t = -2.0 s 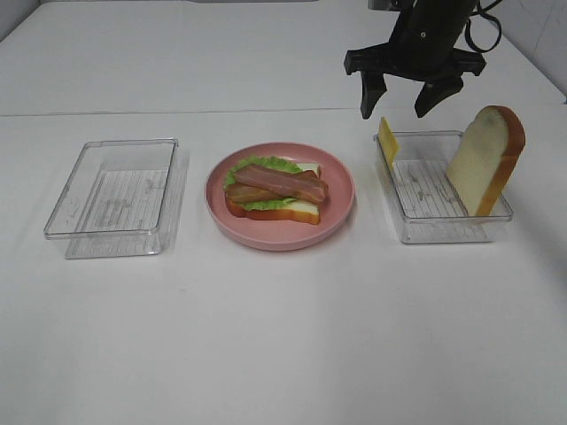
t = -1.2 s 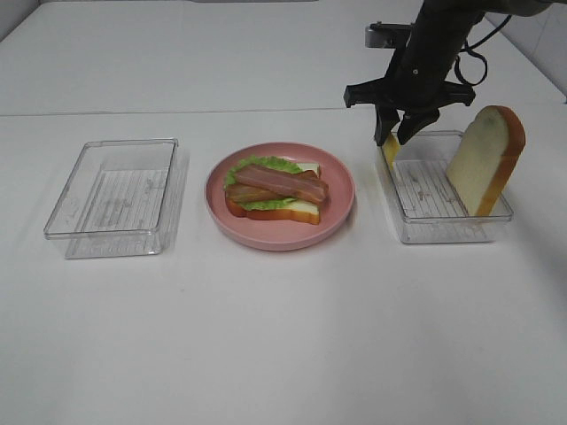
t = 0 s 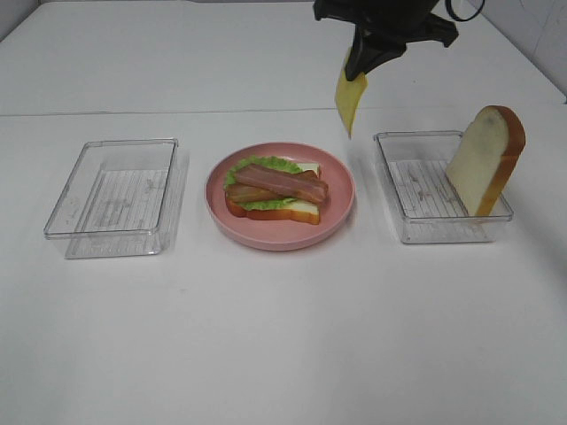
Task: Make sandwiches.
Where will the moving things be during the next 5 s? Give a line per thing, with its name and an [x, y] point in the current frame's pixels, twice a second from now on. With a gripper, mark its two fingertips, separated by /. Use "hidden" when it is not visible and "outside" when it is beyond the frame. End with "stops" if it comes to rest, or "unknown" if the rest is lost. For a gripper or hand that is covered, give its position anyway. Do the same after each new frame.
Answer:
yellow cheese slice: [350, 95] [246, 115] [231, 176] [258, 176] [270, 182] [275, 184] stops
white bread slice: [485, 160] [485, 160] [485, 160] [485, 160] [485, 160] [485, 160] [485, 160] [485, 160] [485, 160] [481, 161] [486, 110]
black robot gripper: [349, 81]/[353, 78] [244, 105]/[248, 102] [229, 161]/[234, 159] [270, 162]/[277, 159] [270, 165]/[313, 157] [303, 131]/[363, 121] [403, 104]/[470, 100] [467, 108]/[536, 109] [466, 137]/[528, 138] [482, 148]/[514, 138] [488, 95]/[521, 85]

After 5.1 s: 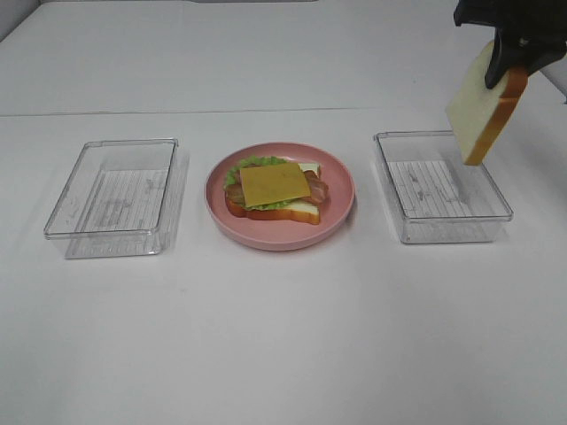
white bread slice: [486, 103] [383, 82] [270, 102] [253, 152] [260, 166] [267, 177] stops
black robot gripper: [489, 88]/[523, 77] [393, 67]/[429, 67] [283, 92]/[313, 99] [264, 140]/[293, 151] [268, 155]/[299, 168] [279, 159]/[331, 182] outside outside outside outside outside

